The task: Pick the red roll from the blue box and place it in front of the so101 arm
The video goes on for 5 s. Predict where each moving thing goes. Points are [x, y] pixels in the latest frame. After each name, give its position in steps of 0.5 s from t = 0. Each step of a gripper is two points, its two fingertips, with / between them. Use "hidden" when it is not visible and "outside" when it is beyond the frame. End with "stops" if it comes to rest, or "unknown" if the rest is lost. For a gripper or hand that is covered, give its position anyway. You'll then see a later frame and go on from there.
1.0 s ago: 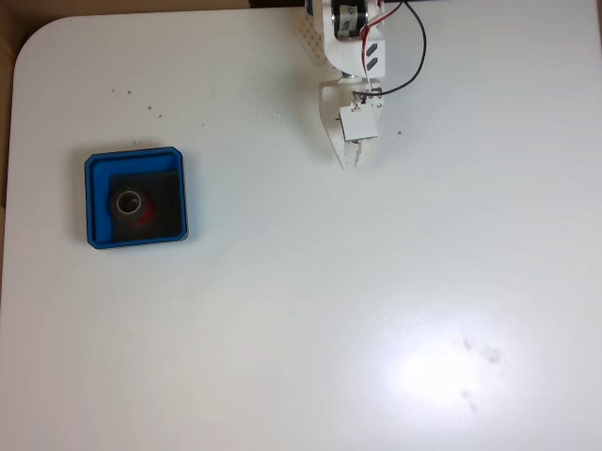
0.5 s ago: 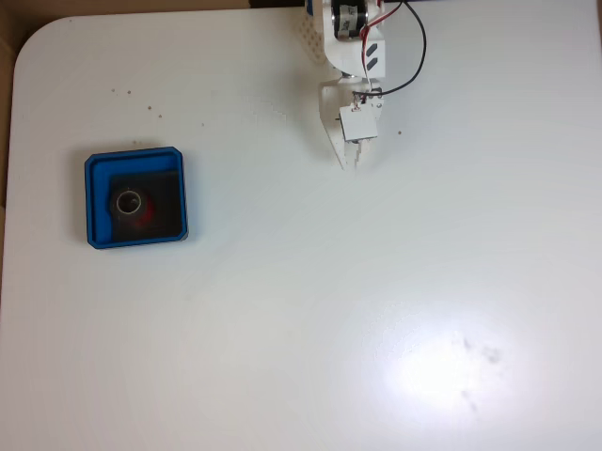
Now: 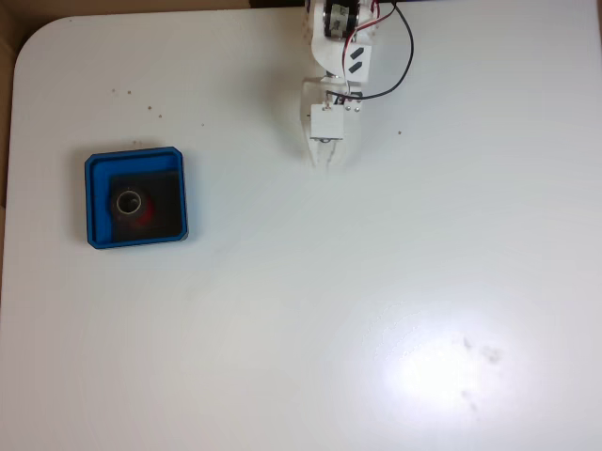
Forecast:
red tape roll: [132, 206] [132, 206] [132, 206] [132, 206] [132, 206] [132, 206] [132, 206] [131, 197] [120, 191] [107, 185] [94, 180]
gripper: [320, 170]/[320, 170] [231, 129]/[231, 129] [193, 138]/[193, 138] [135, 183]/[135, 184] [133, 207]/[133, 207] [125, 204]/[125, 217] [124, 204]/[123, 221] [134, 205]/[133, 223] [141, 205]/[141, 223] [142, 204]/[142, 206] [104, 197]/[104, 198]

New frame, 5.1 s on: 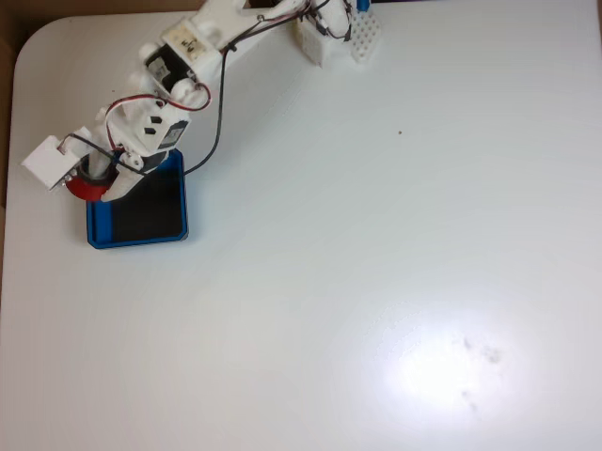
red tape roll: [91, 179] [215, 180] [264, 183] [313, 185] [322, 186] [322, 193] stops
gripper: [97, 195]/[97, 196] [215, 200]/[216, 201] [319, 201]/[320, 202] [336, 195]/[337, 196] [336, 195]/[337, 195] [336, 195]/[341, 199] [336, 199]/[342, 202] [338, 169]/[344, 171] [338, 151]/[344, 152] [337, 171]/[343, 171] [349, 175]/[356, 175]

